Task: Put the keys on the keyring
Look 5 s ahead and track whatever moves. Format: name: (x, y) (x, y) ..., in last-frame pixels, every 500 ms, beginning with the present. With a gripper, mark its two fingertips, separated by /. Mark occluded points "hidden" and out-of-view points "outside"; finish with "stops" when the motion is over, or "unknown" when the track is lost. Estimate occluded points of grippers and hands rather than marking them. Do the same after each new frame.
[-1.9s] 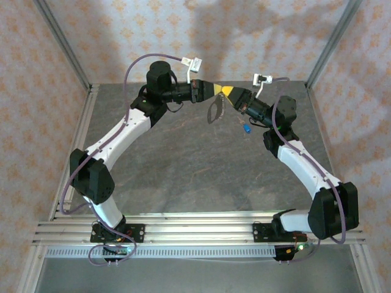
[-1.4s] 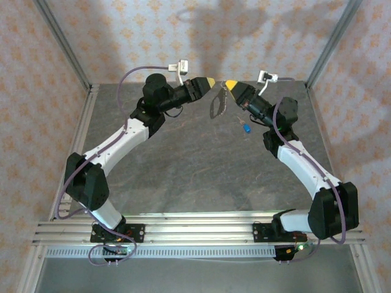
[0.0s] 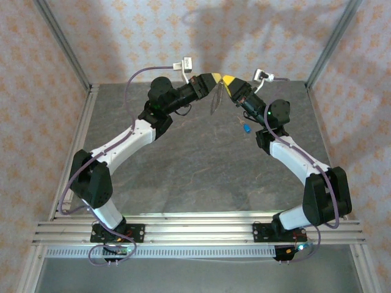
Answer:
metal keyring holder with small rings: (216, 98) (218, 99) (217, 97) (216, 96) (224, 103) (231, 108) (227, 105) (225, 103) stops
robot's left gripper: (218, 76)/(219, 75) (219, 75)/(219, 75) (221, 78)/(221, 78) (223, 75)/(223, 75) (225, 84)/(225, 84) (225, 85)/(225, 85) (224, 84)/(224, 84) (213, 80)/(218, 78) (216, 74)/(220, 71) (214, 72)/(219, 70) (218, 74)/(222, 72)
robot's right gripper: (225, 77)/(225, 77) (225, 77)/(225, 77) (233, 78)/(234, 81) (235, 89)/(236, 91) (233, 87)/(234, 89) (227, 86)/(228, 87) (228, 85)/(228, 85) (232, 81)/(232, 81) stops

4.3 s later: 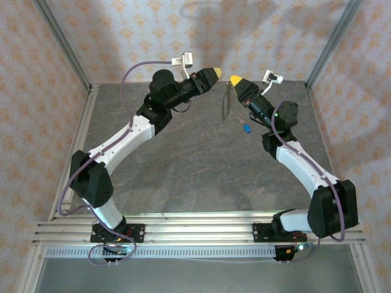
metal keyring holder with small rings: (227, 102) (225, 101) (224, 101) (225, 101) (226, 101) (227, 101) (235, 103) (238, 109) (234, 110) stops
robot's left gripper: (215, 73)/(220, 70) (217, 73)/(221, 71) (220, 73)/(224, 71) (223, 76)/(226, 74) (226, 77)/(228, 76) (228, 77)/(228, 77) (237, 76)/(237, 76) (238, 84)/(238, 84) (238, 84)/(238, 84) (237, 83)/(237, 83) (237, 81)/(239, 82)
robot's right gripper: (232, 77)/(232, 77) (232, 79)/(232, 79) (232, 79)/(232, 79) (232, 79)/(232, 79) (232, 79)/(232, 79) (233, 79)/(233, 80) (252, 85)/(253, 86) (247, 89)/(248, 91) (242, 86)/(242, 87) stops

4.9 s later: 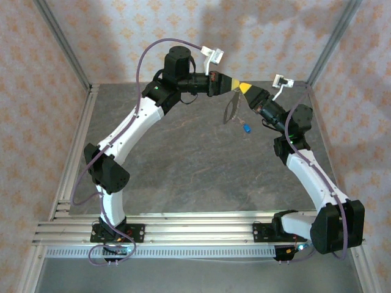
metal keyring holder with small rings: (232, 107) (236, 106) (232, 100) (235, 101) (234, 103) (232, 104) (240, 103) (236, 104) (239, 110) stops
robot's left gripper: (238, 83)/(238, 83) (223, 83)/(230, 81) (226, 77)/(230, 75) (230, 79)/(234, 77) (233, 79)/(237, 78) (236, 81)/(237, 81) (239, 78)/(239, 78) (241, 80)/(241, 80) (241, 86)/(241, 86) (241, 86)/(241, 86) (240, 83)/(242, 84)
robot's right gripper: (241, 85)/(241, 85) (246, 84)/(246, 84) (243, 81)/(243, 81) (243, 81)/(243, 81) (243, 81)/(243, 81) (243, 81)/(243, 81) (258, 82)/(258, 83) (251, 89)/(251, 91) (251, 87)/(251, 88) (244, 88)/(244, 89) (245, 86)/(245, 86)

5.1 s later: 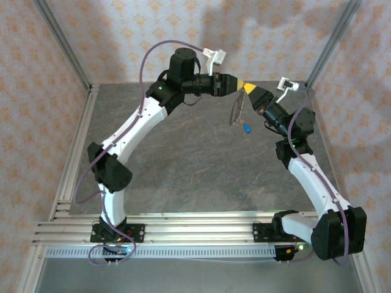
metal keyring holder with small rings: (238, 107) (242, 101) (243, 101) (239, 100) (239, 100) (240, 102) (241, 102) (244, 103) (246, 104) (245, 106) (243, 109)
robot's left gripper: (236, 82)/(241, 83) (216, 70)/(222, 66) (232, 73)/(236, 71) (238, 76)/(242, 74) (240, 78)/(244, 76) (242, 78)/(245, 77) (243, 79)/(245, 79) (244, 82)/(244, 82) (243, 79)/(243, 79) (244, 87)/(244, 87) (243, 86)/(243, 86)
robot's right gripper: (246, 85)/(246, 85) (250, 79)/(250, 79) (251, 79)/(251, 79) (249, 80)/(249, 80) (248, 80)/(248, 80) (248, 80)/(248, 80) (248, 80)/(248, 80) (255, 82)/(255, 84) (258, 85)/(259, 87) (255, 83)/(255, 85) (247, 85)/(247, 85)

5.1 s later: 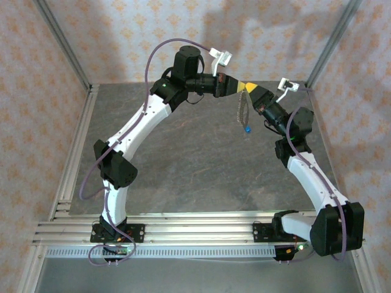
metal keyring holder with small rings: (243, 109) (241, 107) (243, 103) (243, 103) (244, 103) (244, 103) (244, 103) (244, 104) (248, 103) (250, 105) (249, 110)
robot's left gripper: (243, 86)/(243, 86) (235, 81)/(242, 81) (231, 75)/(235, 73) (238, 77)/(241, 75) (240, 80)/(244, 78) (244, 83)/(247, 82) (245, 81)/(248, 79) (247, 81)/(247, 80) (249, 81)/(249, 81) (250, 83)/(250, 83) (250, 86)/(250, 86)
robot's right gripper: (247, 85)/(247, 85) (250, 84)/(250, 84) (253, 80)/(253, 80) (252, 80)/(252, 80) (252, 80)/(252, 80) (252, 80)/(252, 80) (252, 81)/(252, 81) (252, 81)/(252, 81) (265, 80)/(265, 82) (259, 85)/(259, 86) (253, 85)/(253, 86)

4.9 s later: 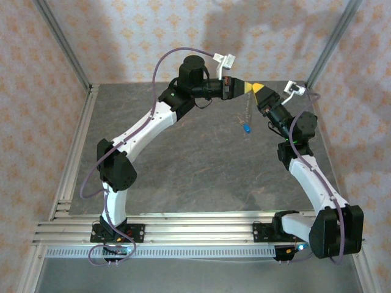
robot's left gripper: (251, 86)/(251, 86) (249, 84)/(249, 85) (238, 81)/(241, 80) (242, 81)/(245, 80) (245, 85)/(247, 84) (247, 87)/(249, 86) stops

